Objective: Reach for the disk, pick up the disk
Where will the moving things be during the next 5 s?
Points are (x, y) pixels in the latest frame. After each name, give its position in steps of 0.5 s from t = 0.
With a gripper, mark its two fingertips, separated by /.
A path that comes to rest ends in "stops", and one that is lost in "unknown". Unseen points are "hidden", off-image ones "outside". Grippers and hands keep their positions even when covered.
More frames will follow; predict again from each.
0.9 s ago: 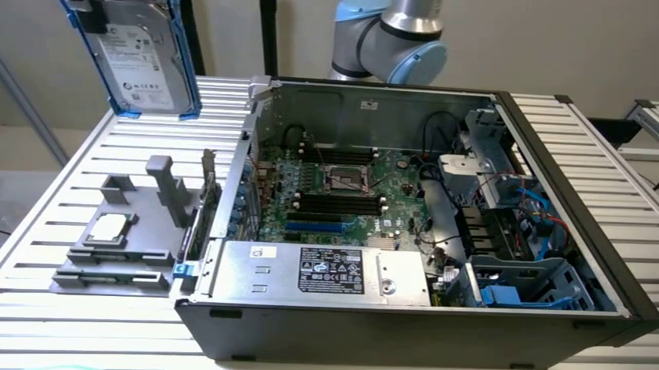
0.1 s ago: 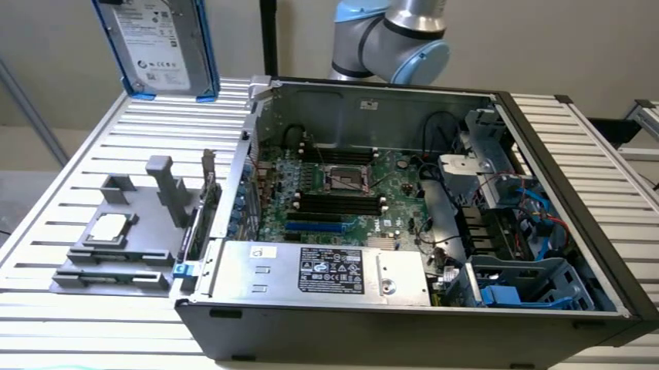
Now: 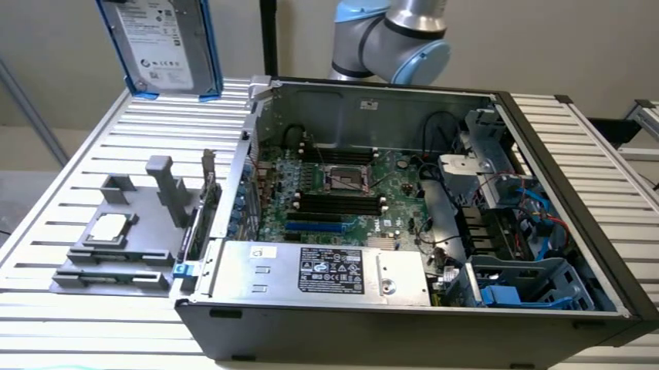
hard disk in blue caddy: (161, 32) (179, 32) (198, 33) (218, 36) (237, 39) (257, 44) (277, 50) (296, 56) (314, 62) (332, 67) (352, 74)
black robot gripper: (116, 1)/(124, 0) (136, 1)/(143, 0) (157, 2)/(163, 0) (178, 5)/(183, 0) (200, 9)/(204, 3) (221, 14)/(224, 8) (242, 20)/(245, 14) (260, 26)/(263, 20) (279, 33)/(281, 26) (297, 40)/(299, 32) (319, 47)/(319, 40)

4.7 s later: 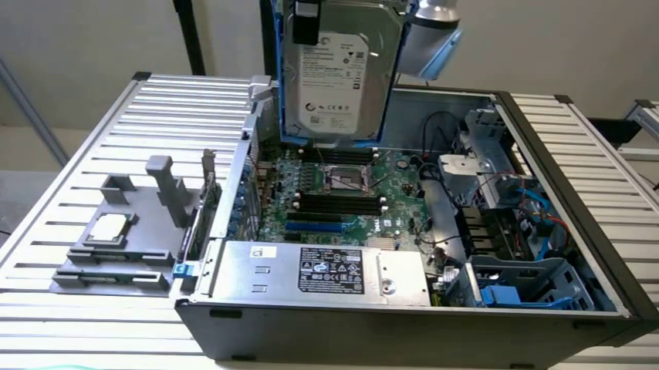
hard disk in blue caddy: (339, 70) (361, 77) (383, 84) (405, 92) (429, 99) (457, 106) (486, 114) (515, 122) (539, 131) (564, 139) (589, 148)
black robot gripper: (305, 42)/(306, 35) (328, 51)/(328, 43) (351, 59)/(350, 51) (374, 67)/(372, 58) (398, 76)/(395, 67) (427, 85)/(422, 75) (458, 92)/(452, 83) (491, 101)/(483, 91) (523, 111)/(515, 101) (556, 121)/(546, 111) (589, 132)/(578, 121)

